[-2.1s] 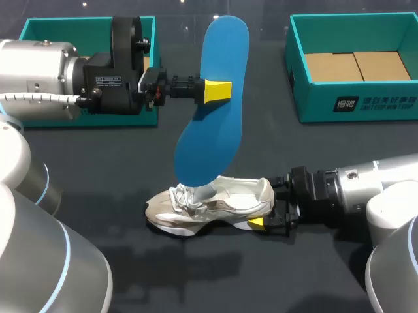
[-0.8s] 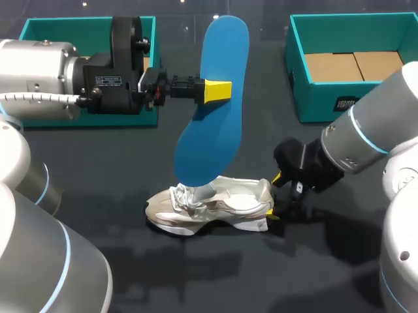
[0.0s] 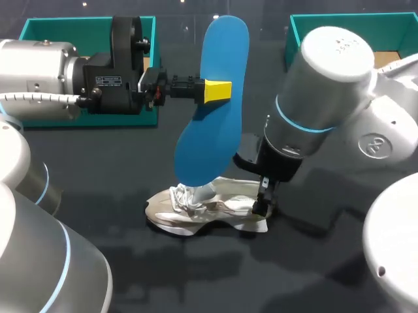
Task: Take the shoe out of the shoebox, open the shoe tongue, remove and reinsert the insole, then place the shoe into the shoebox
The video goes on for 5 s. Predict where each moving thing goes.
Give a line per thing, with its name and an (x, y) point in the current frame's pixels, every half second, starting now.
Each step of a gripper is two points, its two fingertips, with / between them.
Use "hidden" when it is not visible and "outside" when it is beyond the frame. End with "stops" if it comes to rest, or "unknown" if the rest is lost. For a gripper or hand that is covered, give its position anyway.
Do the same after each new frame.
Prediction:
white and beige sneaker: (212, 206) (212, 206) (212, 206) (212, 206) (212, 205) (212, 204) (212, 203) (216, 198) (220, 193) (223, 188) (232, 185)
robot's right gripper: (255, 215)/(262, 184) (252, 214)/(258, 182) (248, 203)/(253, 171) (244, 190)/(246, 159) (235, 192)/(237, 162) (234, 194)/(235, 167) (231, 193)/(232, 180) (231, 191)/(231, 190) (232, 193)/(233, 192) (244, 184)/(245, 183) (251, 184)/(252, 183)

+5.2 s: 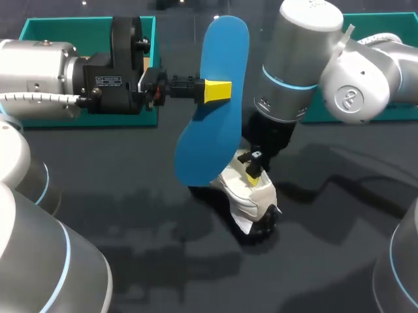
white and beige sneaker: (235, 183) (235, 181) (236, 184) (233, 188) (233, 194) stops
blue and black insole: (216, 106) (216, 106) (216, 106) (216, 106) (216, 106) (216, 106) (216, 106) (216, 106) (215, 103) (215, 99) (214, 95)
robot's right gripper: (252, 184)/(253, 183) (249, 186)/(251, 186) (247, 192)/(249, 192) (247, 201)/(249, 201) (248, 206)/(249, 206) (241, 204)/(252, 205) (244, 189)/(275, 196) (246, 169)/(274, 180) (263, 162)/(284, 177) (268, 140)/(281, 162) (269, 119)/(277, 148)

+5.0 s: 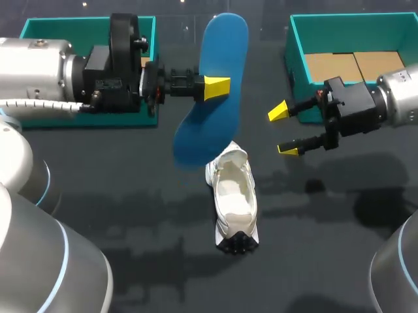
blue and black insole: (214, 95) (210, 91) (205, 98) (195, 110) (189, 118) (183, 122) (180, 122) (178, 123) (177, 123) stops
robot's left gripper: (229, 83)/(230, 84) (222, 89)/(222, 91) (219, 99)/(219, 101) (208, 113)/(208, 115) (203, 119)/(203, 121) (195, 126)/(195, 128) (193, 127)/(193, 130) (190, 123)/(191, 126) (191, 125)/(191, 127) (190, 129)/(190, 131) (189, 129)/(189, 131)
robot's right gripper: (269, 119)/(277, 148) (271, 111)/(277, 141) (273, 104)/(276, 136) (273, 93)/(275, 127) (271, 94)/(273, 128) (270, 92)/(271, 127) (271, 88)/(271, 123) (270, 89)/(271, 124) (271, 91)/(270, 125) (266, 87)/(266, 122) (266, 86)/(265, 121)

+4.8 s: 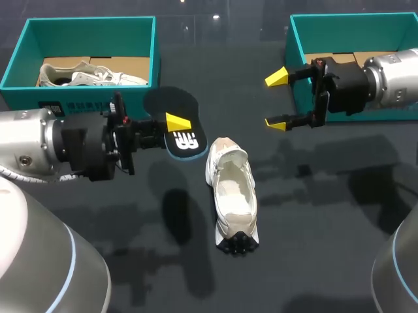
blue and black insole: (176, 121) (174, 120) (175, 121) (179, 118) (190, 117) (201, 115) (211, 114) (215, 114) (219, 114) (222, 116) (223, 121)
robot's left gripper: (190, 128)/(190, 130) (188, 129)/(188, 131) (189, 129)/(189, 131) (195, 132)/(195, 133) (205, 140)/(205, 141) (213, 138)/(213, 139) (227, 125)/(227, 126) (235, 124)/(235, 125) (236, 125)/(236, 127) (237, 127)/(237, 128) (235, 121)/(233, 135)
robot's right gripper: (266, 85)/(265, 120) (263, 86)/(262, 121) (261, 85)/(261, 121) (250, 86)/(250, 122) (241, 85)/(240, 121) (225, 90)/(226, 123) (213, 93)/(214, 123) (212, 104)/(212, 116) (214, 104)/(214, 111) (216, 107)/(216, 109) (216, 109)/(216, 111)

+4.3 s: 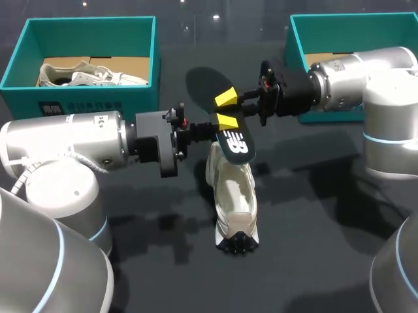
blue and black insole: (221, 114) (223, 119) (224, 124) (225, 130) (225, 140) (226, 149) (228, 156) (230, 160) stops
robot's left gripper: (237, 126)/(236, 127) (239, 127)/(238, 132) (218, 111)/(216, 140) (190, 106)/(183, 136) (179, 106)/(171, 138) (181, 86)/(162, 119) (189, 79)/(162, 110) (205, 61)/(170, 90) (220, 58)/(181, 83) (250, 72)/(209, 87) (256, 82)/(217, 86)
robot's right gripper: (215, 103)/(215, 112) (216, 108)/(216, 110) (219, 115)/(219, 116) (218, 129)/(218, 131) (218, 132)/(218, 134) (220, 153)/(220, 154) (221, 154)/(221, 156) (225, 155)/(225, 157) stops

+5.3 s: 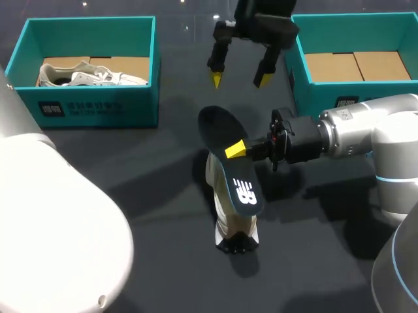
blue and black insole: (231, 159) (231, 159) (231, 159) (232, 158) (234, 154) (236, 152) (235, 150) (233, 148) (233, 145) (228, 141) (221, 139)
robot's left gripper: (254, 85)/(217, 85) (239, 83)/(199, 85) (225, 90)/(180, 98) (221, 83)/(179, 101) (211, 97)/(172, 118) (203, 106)/(173, 131) (204, 110)/(181, 137) (199, 115)/(185, 143) (201, 112)/(194, 141) (212, 113)/(207, 142) (224, 115)/(220, 130)
robot's right gripper: (226, 155)/(226, 157) (226, 155)/(226, 157) (226, 155)/(226, 157) (226, 155)/(226, 157) (227, 148)/(227, 150) (230, 148)/(230, 149) (229, 145)/(229, 146) (227, 143)/(226, 144) (228, 142)/(228, 143) (220, 134)/(220, 136) (214, 133)/(214, 135)

